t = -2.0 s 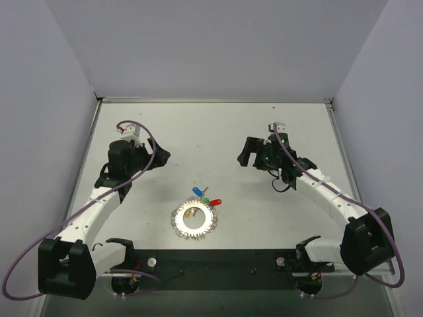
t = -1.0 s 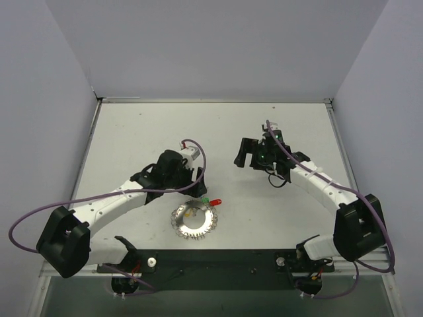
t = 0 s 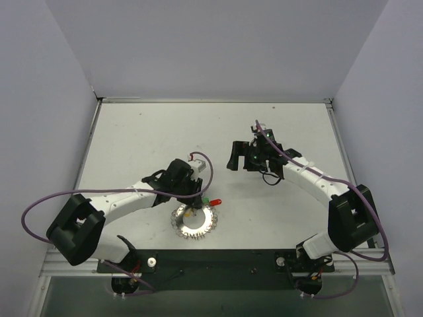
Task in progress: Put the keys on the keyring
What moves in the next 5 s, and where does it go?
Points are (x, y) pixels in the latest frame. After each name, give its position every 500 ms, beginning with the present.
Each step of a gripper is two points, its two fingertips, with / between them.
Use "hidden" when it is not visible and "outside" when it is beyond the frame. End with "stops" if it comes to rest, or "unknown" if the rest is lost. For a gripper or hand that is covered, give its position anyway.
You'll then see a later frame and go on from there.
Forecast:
metal disc keyring with tagged keys: (194, 219) (194, 219) (195, 219) (197, 213) (202, 202) (208, 192) (204, 188) (200, 189) (206, 187) stops
robot's left gripper: (195, 200)/(201, 202) (195, 199)/(200, 202) (199, 199)/(200, 199) (201, 191)/(201, 191) (203, 183)/(203, 183) (204, 180)/(204, 180) (204, 175)/(204, 175) (200, 176)/(200, 176) (200, 173)/(200, 173) (205, 178)/(205, 178) (207, 173)/(207, 173)
robot's right gripper: (228, 167)/(247, 167) (228, 168)/(247, 168) (228, 168)/(247, 168) (229, 167)/(248, 166) (222, 159)/(237, 156) (206, 177)/(214, 171) (209, 177)/(210, 177) (206, 177)/(206, 177) (209, 173)/(214, 169) (216, 165)/(222, 160) (215, 169)/(220, 163)

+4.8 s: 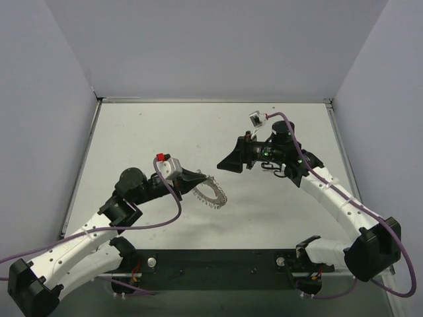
metal disc keyring with tagged keys: (209, 190) (207, 186) (208, 185) (209, 185) (209, 186) (213, 187) (214, 191) (213, 193) (209, 187) (199, 174) (198, 181)
robot's left gripper: (206, 177)/(206, 177) (205, 173)/(205, 173) (205, 173)/(205, 173) (206, 172)/(206, 172) (206, 171)/(206, 171) (208, 172)/(208, 172) (210, 176)/(210, 176) (209, 181)/(209, 181) (212, 179)/(212, 179) (197, 164)/(197, 164) (194, 168)/(194, 168)
robot's right gripper: (217, 166)/(223, 161) (213, 171)/(217, 166) (209, 177)/(213, 175) (209, 175)/(209, 175) (210, 174)/(210, 174) (210, 175)/(210, 175) (211, 179)/(211, 179) (210, 186)/(210, 186) (211, 185)/(211, 185) (212, 192)/(214, 184) (213, 179)/(217, 170)

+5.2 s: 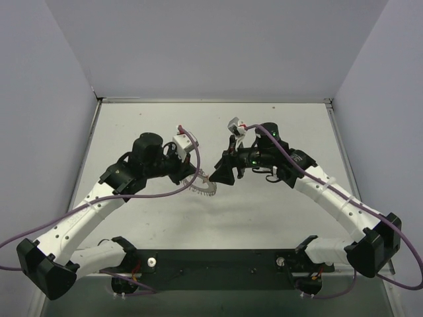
metal disc keyring with tagged keys: (199, 182) (202, 184) (202, 187) (200, 186) (209, 188) (210, 195) (212, 193) (214, 188) stops
robot's left gripper: (196, 170)/(196, 170) (201, 172)/(201, 172) (203, 171)/(203, 171) (198, 161)/(205, 170) (186, 153)/(197, 168) (194, 169)/(199, 179) (196, 172)/(199, 181) (192, 169)/(198, 178) (196, 173)/(199, 181) (198, 177)/(199, 180) (198, 177)/(198, 177)
robot's right gripper: (209, 178)/(213, 169) (204, 186)/(209, 174) (205, 177)/(207, 175) (207, 173)/(207, 173) (216, 178)/(216, 177) (217, 186)/(218, 185) (218, 186)/(218, 185) (222, 175)/(223, 174) (223, 179)/(223, 178) stops

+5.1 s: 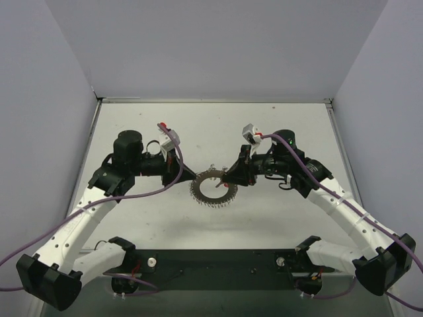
metal disc keyring with tagged keys: (213, 188) (210, 186) (210, 187) (210, 183) (210, 177) stops
robot's left gripper: (196, 176)/(196, 176) (191, 174)/(191, 174) (187, 168)/(187, 168) (183, 159)/(191, 172) (191, 154)/(203, 168) (197, 156)/(208, 168) (195, 157)/(203, 166) (193, 154)/(203, 166) (193, 155)/(203, 166) (193, 156)/(202, 167) (191, 158)/(196, 164)
robot's right gripper: (223, 178)/(223, 177) (220, 176)/(220, 175) (220, 176)/(220, 175) (220, 174)/(221, 173) (219, 167)/(220, 166) stops

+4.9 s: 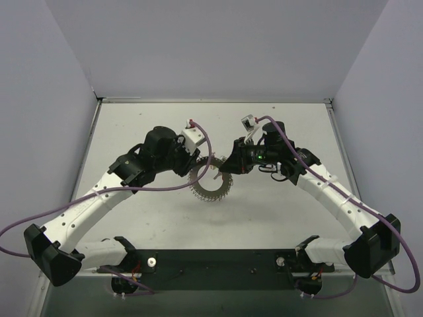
metal disc keyring with tagged keys: (210, 178) (210, 180) (210, 182) (211, 186) (211, 188) (211, 188) (210, 187) (208, 186) (206, 186) (204, 189) (203, 190)
robot's left gripper: (191, 157)/(197, 164) (189, 156)/(198, 165) (179, 146)/(191, 156) (186, 155)/(190, 162) (189, 167)/(191, 172) (193, 172)/(195, 175) (195, 171)/(195, 171) (193, 169)/(193, 169) (193, 166)/(193, 166) stops
robot's right gripper: (220, 169)/(220, 169) (219, 171)/(220, 170) (219, 172)/(220, 172) (221, 177)/(222, 176) (221, 177)/(221, 177) (221, 177)/(221, 177) (221, 178)/(221, 177) (220, 177)/(220, 176) (219, 177)/(220, 177) (217, 180)/(222, 173) (213, 184)/(221, 174)

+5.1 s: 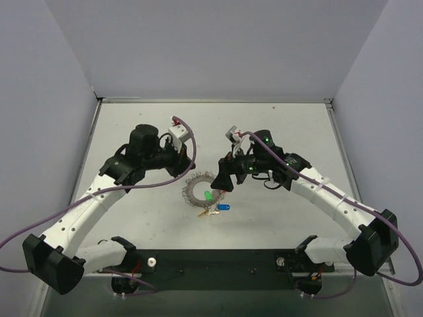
robot's left gripper: (195, 166)/(195, 166) (177, 174)/(190, 176) (170, 176)/(183, 174) (172, 175)/(184, 173) (194, 173)/(206, 176) (201, 167)/(211, 169) (183, 166)/(194, 166) (180, 168)/(191, 168) stops
robot's right gripper: (212, 185)/(220, 174) (210, 178)/(223, 171) (209, 172)/(221, 168) (215, 176)/(226, 173) (221, 176)/(231, 175) (219, 176)/(227, 175) (209, 174)/(215, 173) (211, 177)/(216, 176) (210, 177)/(214, 176) stops

